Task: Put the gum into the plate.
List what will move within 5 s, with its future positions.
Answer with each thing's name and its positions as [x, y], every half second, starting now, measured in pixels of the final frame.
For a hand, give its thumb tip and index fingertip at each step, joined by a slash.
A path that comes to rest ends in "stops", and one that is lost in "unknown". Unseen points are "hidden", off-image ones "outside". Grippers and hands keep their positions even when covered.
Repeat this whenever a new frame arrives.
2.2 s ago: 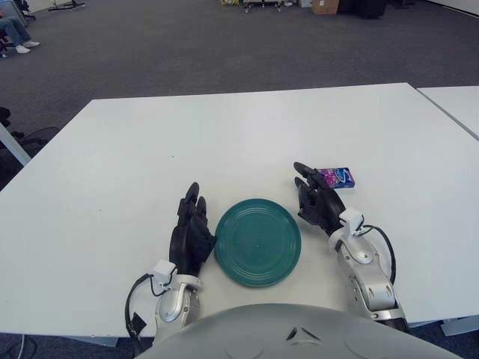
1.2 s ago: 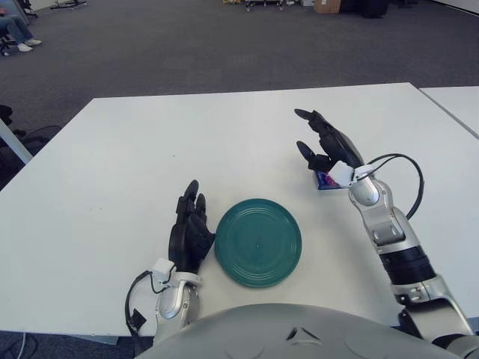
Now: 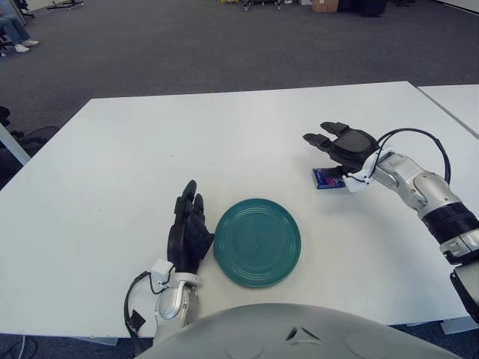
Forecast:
blue and purple gum pack: [334, 178] [334, 178] [334, 178] [332, 176] [331, 173] [329, 171] [336, 164] [341, 161] [340, 149] [327, 128] [306, 123]
left robot hand: [192, 215]/[193, 181] [196, 215]/[195, 178] [198, 215]/[198, 177] [197, 214]/[197, 178] [195, 214]/[196, 178] [193, 214]/[195, 178] [190, 214]/[193, 179] [189, 213]/[192, 179] [186, 213]/[191, 179] [183, 213]/[191, 179] [179, 214]/[190, 180]
right robot hand: [323, 174]/[304, 136] [334, 187]/[314, 152] [336, 193]/[313, 161] [333, 191]/[313, 159] [331, 189]/[313, 156] [328, 188]/[314, 154] [332, 177]/[328, 151] [338, 172]/[333, 148] [339, 161]/[333, 135] [328, 142]/[321, 114] [311, 139]/[297, 110]

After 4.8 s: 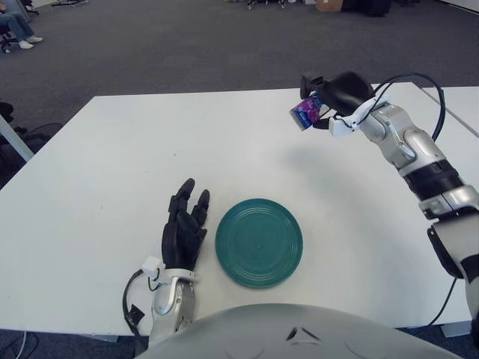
blue and purple gum pack: [311, 109] [299, 144] [290, 184] [281, 224] [271, 240] [260, 239] [250, 239] stops
left robot hand: [181, 213]/[192, 179] [176, 215]/[189, 181] [176, 214]/[188, 181] [176, 214]/[187, 182] [179, 214]/[188, 182] [185, 214]/[190, 182] [190, 215]/[192, 182] [193, 216]/[193, 182] [195, 217]/[193, 181] [197, 220]/[190, 180] [198, 222]/[189, 179]
right robot hand: [314, 126]/[304, 95] [306, 159]/[287, 132] [301, 194]/[274, 171] [295, 229]/[261, 211] [285, 244]/[249, 224] [272, 247]/[237, 220] [260, 249]/[225, 216] [256, 230]/[227, 187] [260, 209]/[237, 162] [291, 186]/[276, 151] [312, 177]/[303, 152]

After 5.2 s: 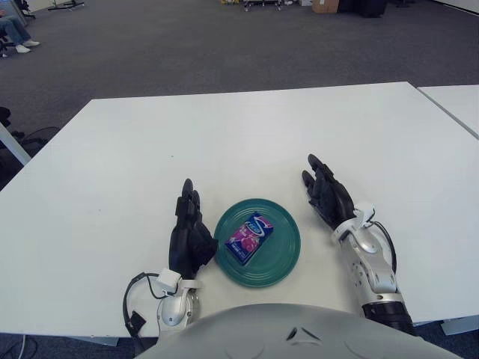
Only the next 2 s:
left robot hand: [198, 222]/[189, 179] [192, 223]/[185, 183] [189, 220]/[182, 185] [187, 214]/[180, 183] [186, 213]/[180, 183]
right robot hand: [318, 177]/[310, 155] [313, 191]/[306, 163] [307, 192]/[305, 161] [304, 189]/[306, 157] [307, 187]/[309, 156]

